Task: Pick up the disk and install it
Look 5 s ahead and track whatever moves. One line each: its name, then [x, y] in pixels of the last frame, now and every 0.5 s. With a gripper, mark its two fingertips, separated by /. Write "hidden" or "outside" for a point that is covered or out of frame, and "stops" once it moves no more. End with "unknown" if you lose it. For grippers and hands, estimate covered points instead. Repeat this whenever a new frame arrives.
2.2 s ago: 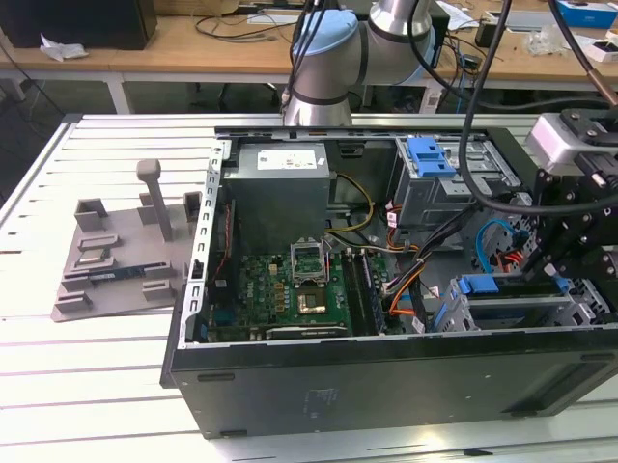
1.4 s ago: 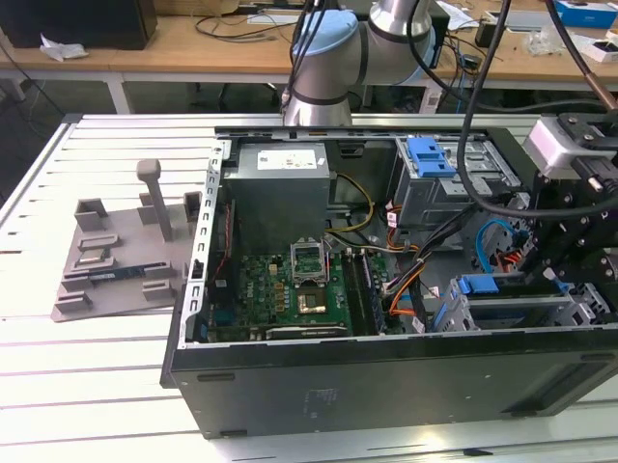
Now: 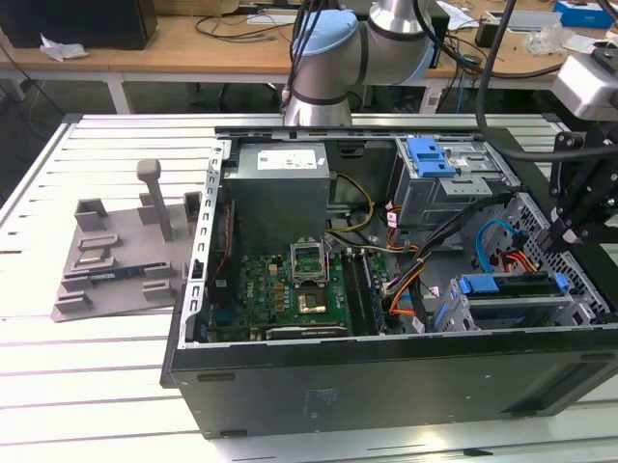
gripper: [551, 246]/[551, 246] [551, 246]/[551, 246] [551, 245]/[551, 246] [542, 230]/[554, 251] [514, 223]/[526, 243] [512, 224]/[524, 244] [516, 232]/[520, 237] [518, 234]/[520, 239] [523, 250]/[526, 255] [521, 260]/[524, 265] [520, 268]/[523, 273]

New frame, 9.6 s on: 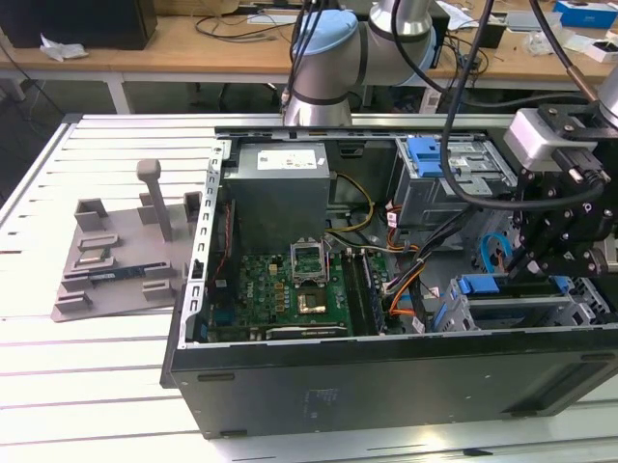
gripper: [516, 270]/[519, 274] [519, 265]/[522, 270] [520, 268]/[523, 273] [519, 268]/[522, 273] [518, 270]/[521, 275] [516, 272]/[519, 277] [513, 267]/[522, 282] [517, 259]/[526, 274] [524, 246]/[530, 256] [533, 238]/[533, 239] [533, 237]/[534, 237]

